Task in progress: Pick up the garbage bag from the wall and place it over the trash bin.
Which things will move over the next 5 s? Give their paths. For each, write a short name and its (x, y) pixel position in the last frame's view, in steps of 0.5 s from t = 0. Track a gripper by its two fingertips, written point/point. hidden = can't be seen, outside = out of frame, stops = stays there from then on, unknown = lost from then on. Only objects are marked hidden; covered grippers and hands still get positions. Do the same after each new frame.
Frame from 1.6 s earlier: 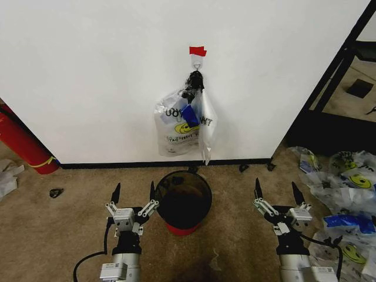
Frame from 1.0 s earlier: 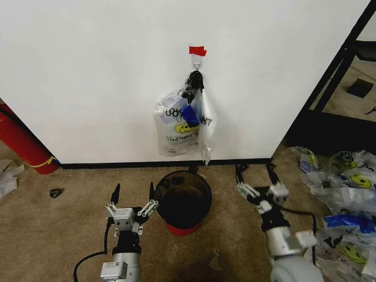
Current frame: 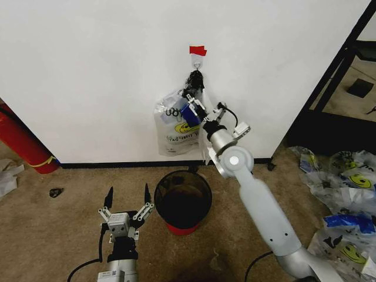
clear plastic bag with blue tape: (181, 125) (181, 125) (181, 125) (184, 128) (189, 131) (193, 135) (198, 136) (200, 137) (194, 134) stops
robot's left gripper: (114, 188)/(146, 185) (113, 188)/(145, 185) (112, 186)/(144, 183) (113, 186)/(146, 183) (116, 187)/(148, 184) (119, 186)/(151, 184) (122, 185)/(153, 184) (123, 184)/(155, 184) (126, 184)/(157, 185) (148, 162)/(176, 167) (177, 137)/(199, 145)
robot's right gripper: (196, 103)/(186, 91) (191, 103)/(182, 94) (188, 99)/(185, 96) (191, 99)/(191, 99) (195, 137)/(195, 137) (206, 171)/(206, 171) (215, 199)/(215, 199) (223, 202)/(222, 202) (225, 184)/(218, 186) (244, 183)/(223, 187) (267, 190)/(241, 192)

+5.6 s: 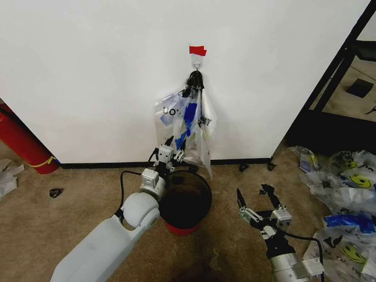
clear plastic bag with blue tape: (193, 134) (193, 134) (194, 133) (191, 131) (188, 129) (186, 128) (190, 129) (191, 131) (191, 131) (190, 130) (192, 133)
robot's left gripper: (173, 137)/(185, 140) (174, 138)/(184, 141) (182, 138)/(187, 140) (185, 140)/(185, 140) (166, 136)/(166, 136) (170, 130)/(170, 130) (172, 131)/(172, 131) (174, 134)/(174, 134) stops
robot's right gripper: (265, 189)/(240, 190) (266, 189)/(241, 190) (283, 194)/(258, 188) (278, 198)/(259, 183) (255, 163)/(235, 158) (243, 143)/(220, 145) (226, 123)/(204, 124) (224, 127)/(201, 128) (217, 114)/(196, 112) (211, 114)/(201, 113) (207, 119)/(207, 119)

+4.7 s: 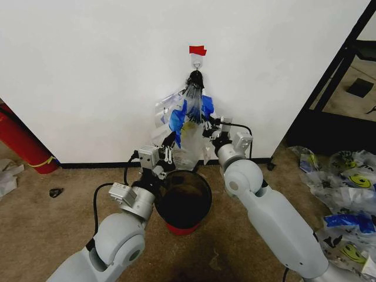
clear plastic bag with blue tape: (189, 130) (194, 135) (199, 139) (200, 145) (201, 150) (192, 157) (178, 162) (178, 170) (180, 176) (183, 183) (185, 184)
robot's left gripper: (174, 134)/(174, 134) (173, 135)/(173, 135) (174, 143)/(174, 143) (171, 150)/(171, 150) (165, 157)/(165, 157) (142, 157)/(142, 157) (135, 143)/(135, 143) (147, 159)/(147, 159) (149, 161)/(149, 161) (151, 181)/(151, 181) (146, 192)/(146, 192)
robot's right gripper: (208, 116)/(203, 115) (213, 128)/(213, 128) (226, 144)/(226, 144) (235, 149)/(235, 149) (238, 149)/(238, 149) (226, 139)/(226, 139) (199, 135)/(199, 135) (212, 148)/(212, 148) (224, 140)/(224, 140) (217, 166)/(217, 166) (219, 180)/(219, 180)

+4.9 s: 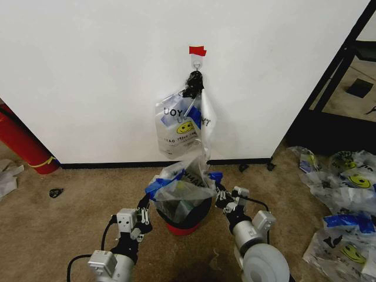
clear plastic bag with blue tape: (184, 187) (187, 173) (188, 166) (184, 186) (185, 197) (186, 207) (187, 211) stops
robot's left gripper: (147, 195)/(147, 195) (149, 151)/(149, 151) (148, 163)/(148, 163) (146, 190)/(146, 190) (144, 212)/(144, 212) (146, 227)/(146, 227) (146, 234)/(146, 234) (147, 231)/(147, 231) (154, 231)/(154, 231) (156, 227)/(156, 227) (154, 226)/(156, 226)
robot's right gripper: (217, 183)/(217, 183) (229, 146)/(229, 146) (222, 156)/(222, 156) (216, 181)/(216, 181) (222, 200)/(221, 200) (221, 209)/(221, 208) (218, 214)/(218, 214) (221, 213)/(221, 213) (219, 207)/(219, 207) (221, 205)/(220, 205) (222, 202)/(220, 201)

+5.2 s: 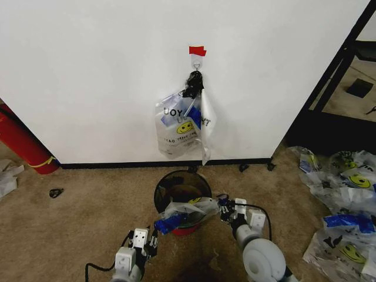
clear plastic bag with blue tape: (188, 214) (189, 214) (189, 214) (189, 214) (189, 214) (191, 214) (193, 214) (194, 209) (197, 200) (192, 201) (190, 200)
black and red trash bin: (183, 202) (183, 202) (183, 202) (183, 202) (183, 202) (184, 202) (184, 202) (181, 200) (180, 196) (176, 199) (174, 198)
robot's left gripper: (150, 228)/(157, 229) (133, 235)/(156, 239) (119, 214)/(148, 215) (144, 185)/(167, 190) (156, 173)/(175, 180) (164, 181)/(176, 184) (166, 185)/(167, 186) (160, 194)/(161, 194) (158, 193)/(159, 192) (152, 201)/(152, 201) (147, 201)/(154, 196)
robot's right gripper: (227, 203)/(221, 202) (245, 209)/(225, 206) (279, 196)/(253, 191) (297, 197)/(268, 192) (300, 204)/(271, 197) (300, 206)/(272, 199) (299, 206)/(271, 199) (295, 207)/(267, 199) (292, 208)/(264, 201) (286, 209)/(259, 202) (284, 208)/(257, 202)

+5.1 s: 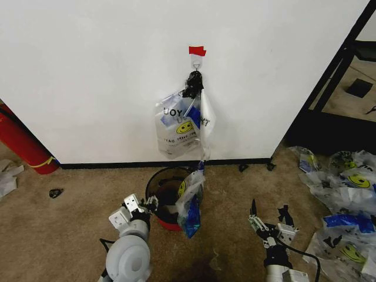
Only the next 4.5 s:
clear plastic bag with blue tape: (190, 199) (190, 199) (190, 199) (190, 199) (189, 198) (189, 198) (189, 198) (190, 196) (191, 193) (192, 190)
black and red trash bin: (174, 198) (174, 198) (174, 198) (174, 198) (174, 198) (174, 198) (174, 198) (174, 196) (173, 193) (173, 190)
robot's left gripper: (145, 200)/(154, 194) (132, 190)/(156, 183) (118, 177)/(144, 171) (116, 174)/(141, 168) (115, 175)/(141, 169) (115, 176)/(140, 169) (117, 177)/(142, 170) (116, 179)/(142, 172) (118, 180)/(144, 173) (149, 163)/(174, 166)
robot's right gripper: (283, 208)/(256, 201) (261, 192)/(237, 188) (225, 186)/(204, 185) (216, 193)/(196, 191) (213, 197)/(193, 191) (209, 198)/(191, 192) (206, 198)/(191, 193) (200, 197)/(195, 195) (198, 196)/(198, 196) (198, 186)/(198, 186)

